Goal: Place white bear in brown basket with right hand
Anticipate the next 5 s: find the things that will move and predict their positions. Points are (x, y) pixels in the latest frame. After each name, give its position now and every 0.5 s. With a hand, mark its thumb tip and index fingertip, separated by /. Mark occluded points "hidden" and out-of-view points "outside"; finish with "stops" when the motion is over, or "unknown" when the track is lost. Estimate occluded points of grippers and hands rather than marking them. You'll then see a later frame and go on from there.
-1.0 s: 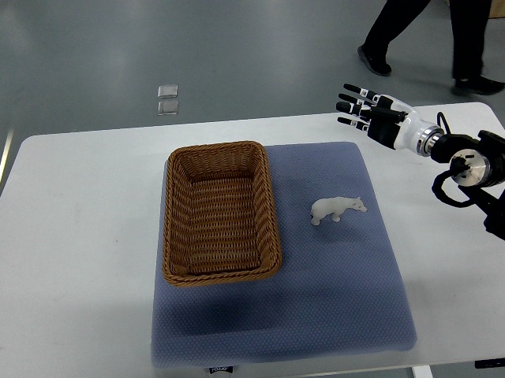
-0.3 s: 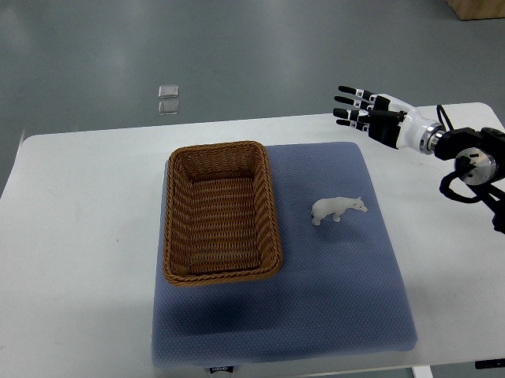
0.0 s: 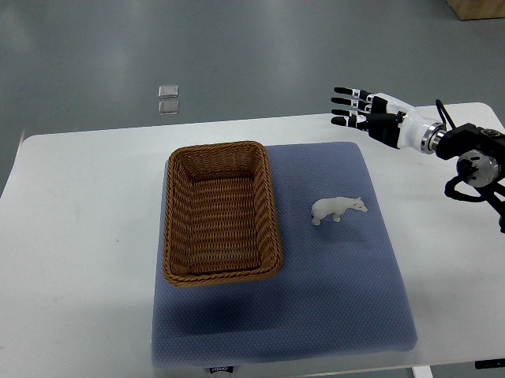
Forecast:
white toy bear: (338, 209) (338, 209) (338, 209) (338, 209) (338, 209) (338, 208) (334, 201) (325, 178) (311, 142) (286, 118) (263, 111)
black and white robot hand: (331, 120)/(335, 90) (332, 149)/(321, 104) (342, 195)/(312, 147) (338, 214)/(305, 169) (337, 224)/(305, 185) (336, 221)/(312, 197) (330, 212)/(311, 198) (321, 191)/(302, 176) (307, 155)/(287, 140) (282, 132)/(261, 118) (259, 126)/(236, 112)

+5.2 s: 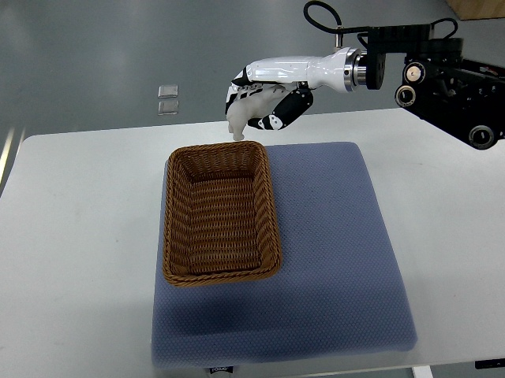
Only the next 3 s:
white toy bear: (253, 109) (243, 129) (233, 149) (223, 168) (225, 180) (226, 191) (228, 202)
black and white robot hand: (249, 124)/(226, 109) (240, 142)/(218, 127) (230, 161)/(209, 144) (221, 180)/(200, 161) (233, 164)/(219, 137) (245, 148)/(238, 113) (256, 132)/(258, 89)

